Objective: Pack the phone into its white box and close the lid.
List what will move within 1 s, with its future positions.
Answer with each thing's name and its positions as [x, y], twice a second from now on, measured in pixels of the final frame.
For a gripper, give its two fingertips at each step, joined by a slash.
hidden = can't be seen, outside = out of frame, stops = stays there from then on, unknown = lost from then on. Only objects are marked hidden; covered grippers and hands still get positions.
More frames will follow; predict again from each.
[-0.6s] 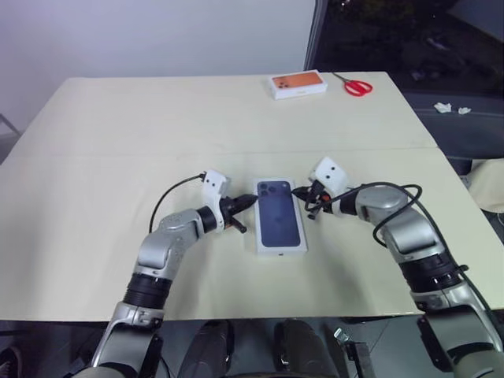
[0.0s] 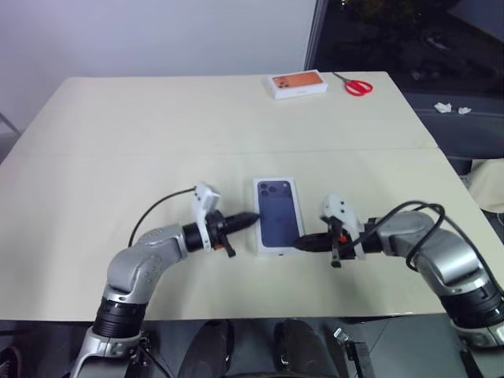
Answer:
left gripper: [258, 215]/[259, 217] [241, 214]/[248, 221] [198, 183]/[217, 198]
right gripper: [294, 242]/[293, 245] [295, 220]/[290, 231] [302, 177]/[287, 202]

